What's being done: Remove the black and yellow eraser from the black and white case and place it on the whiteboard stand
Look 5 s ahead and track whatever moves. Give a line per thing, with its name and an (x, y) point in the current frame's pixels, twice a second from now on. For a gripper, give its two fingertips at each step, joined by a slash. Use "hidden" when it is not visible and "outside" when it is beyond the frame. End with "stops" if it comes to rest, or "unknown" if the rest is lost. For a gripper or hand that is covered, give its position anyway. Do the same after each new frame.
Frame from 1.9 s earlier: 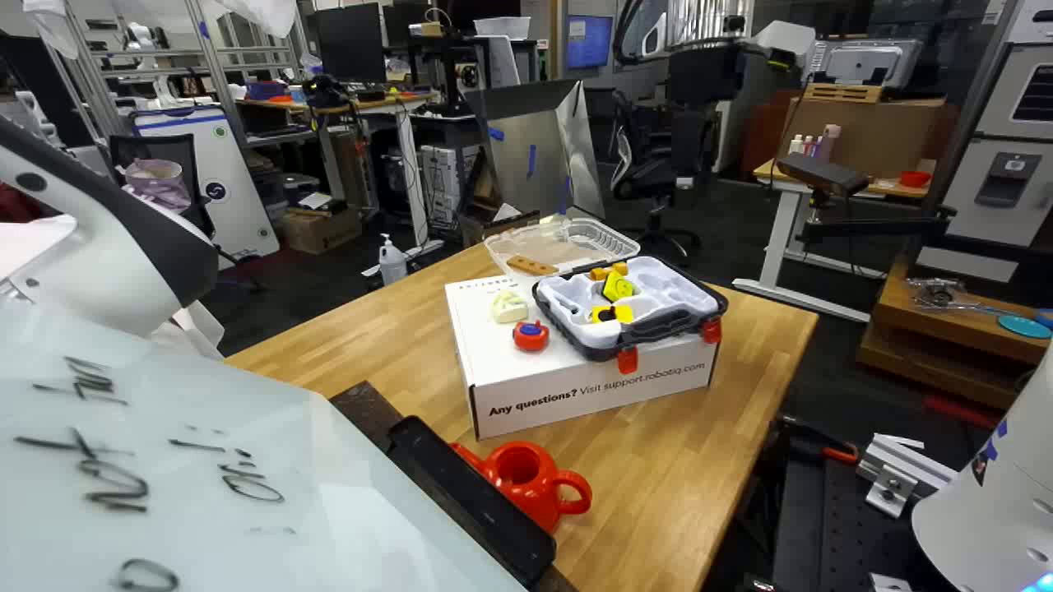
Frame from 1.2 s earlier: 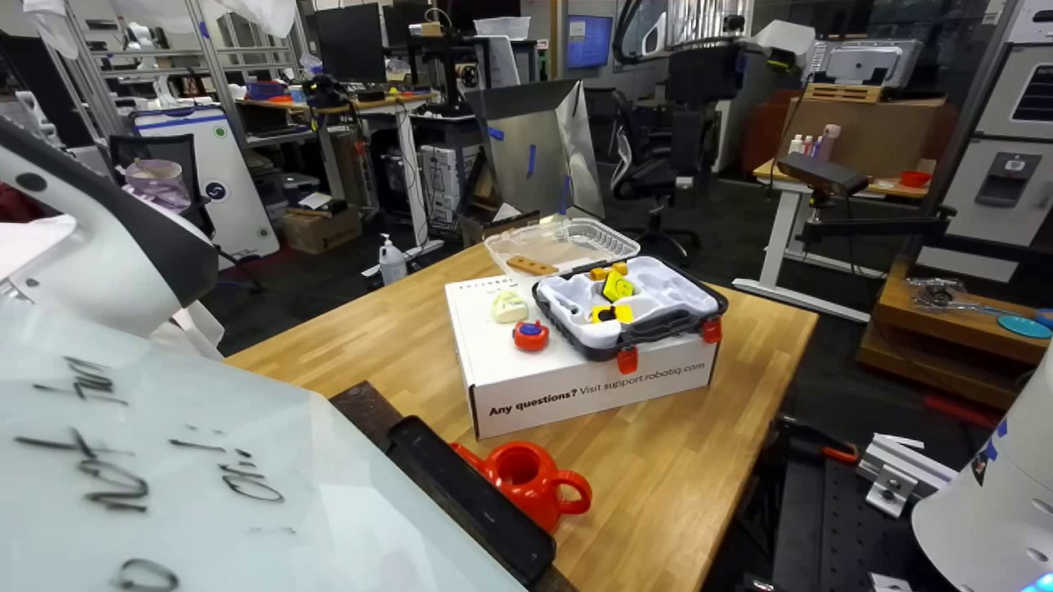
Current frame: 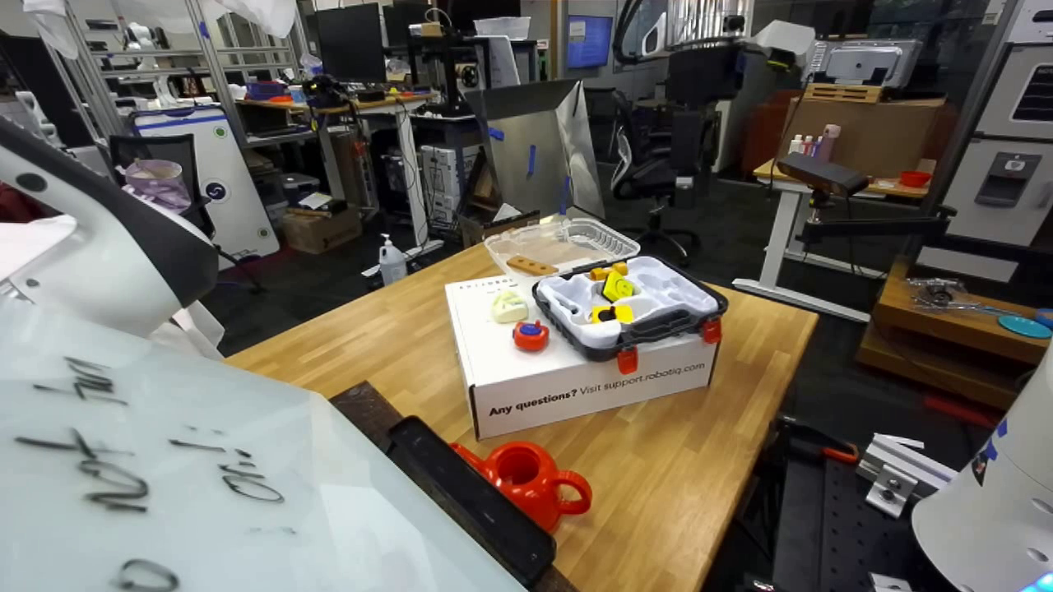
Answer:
gripper: (698, 196)/(685, 208) (698, 196)/(685, 208) (698, 196)/(685, 208) (698, 196)/(685, 208) (698, 196)/(685, 208) (698, 196)/(685, 208) (698, 196)/(685, 208) (694, 196)/(681, 209) (630, 204)/(607, 219) (599, 210)/(567, 226) (599, 213)/(567, 228)

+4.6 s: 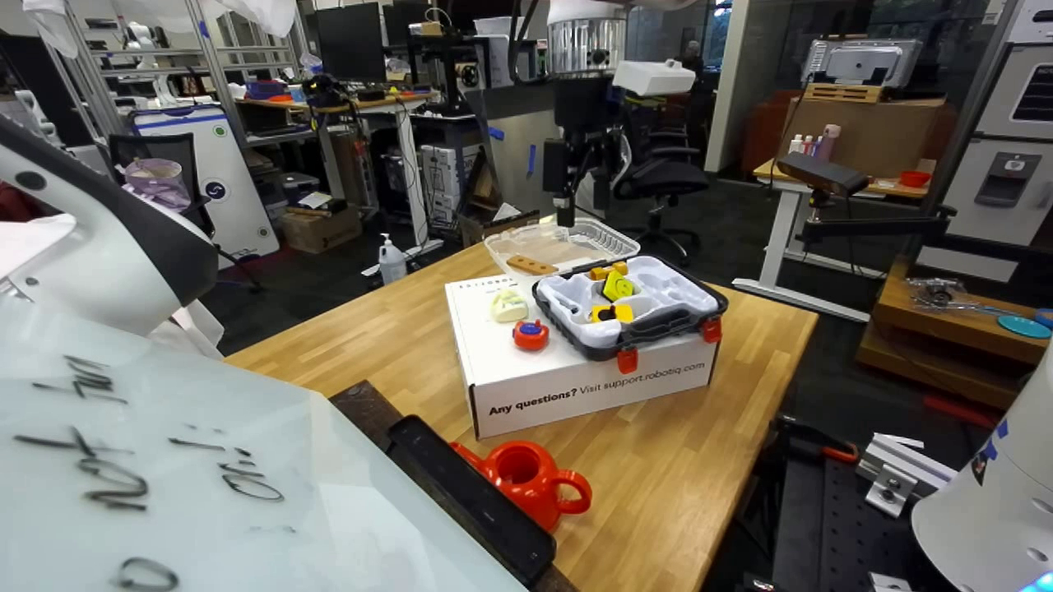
gripper: (599, 210)/(567, 225) (598, 214)/(565, 229) (593, 219)/(551, 229) (595, 220)/(552, 228) (595, 221)/(552, 229) (615, 226)/(569, 234) (627, 227)/(578, 232) (629, 230)/(580, 235) (651, 248)/(602, 254) stops

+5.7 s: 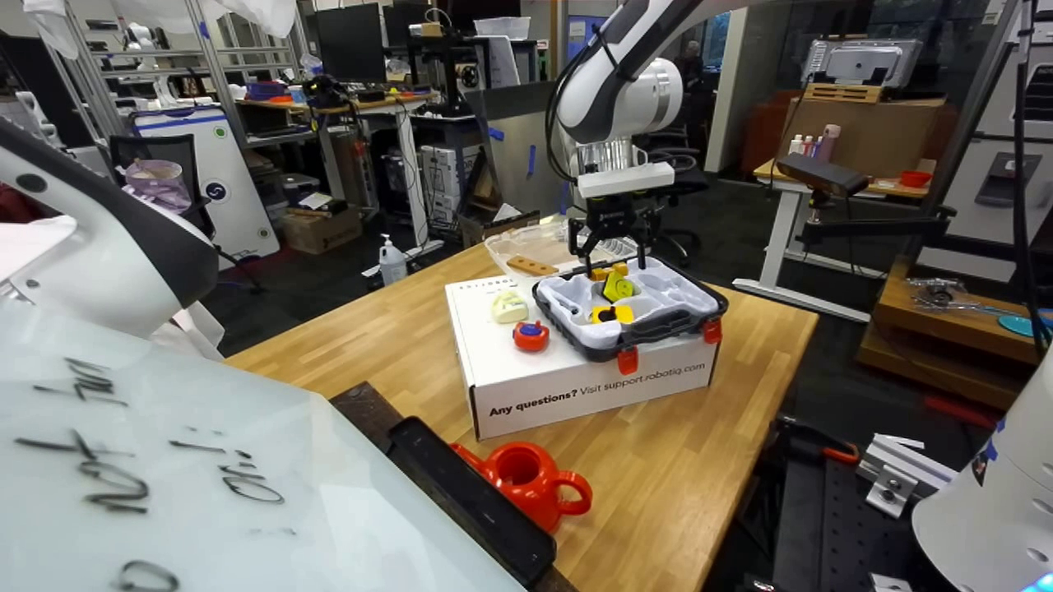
black and yellow eraser: (617, 288) (617, 288) (617, 288) (619, 286) (621, 284) (618, 280) (605, 271) (591, 262) (558, 278) (537, 295) (537, 299)
gripper: (640, 268)/(592, 276) (643, 269)/(595, 277) (647, 272)/(599, 280) (650, 278)/(603, 286) (634, 284)/(609, 288) (628, 285)/(617, 288) (616, 268)/(604, 270) (597, 258)/(585, 260) (560, 274)/(548, 279) (539, 290)/(527, 296) (536, 296)/(525, 303)

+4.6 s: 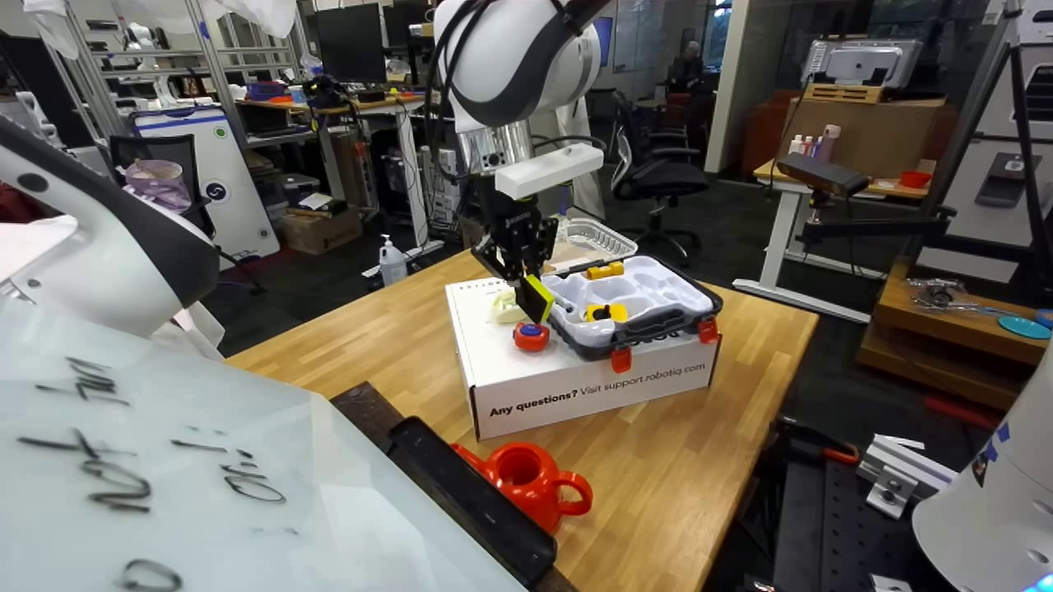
black and yellow eraser: (533, 298) (538, 299) (542, 301) (507, 331) (475, 365) (469, 397) (468, 428) (445, 460) (437, 460) (437, 445) (433, 441)
gripper: (535, 292)/(524, 299) (538, 295)/(528, 302) (541, 296)/(531, 303) (510, 325)/(499, 334) (468, 353)/(456, 366) (468, 389)/(457, 405) (465, 415)/(454, 434) (438, 457)/(424, 478) (435, 447)/(420, 466) (440, 430)/(427, 447) (450, 411)/(415, 450)

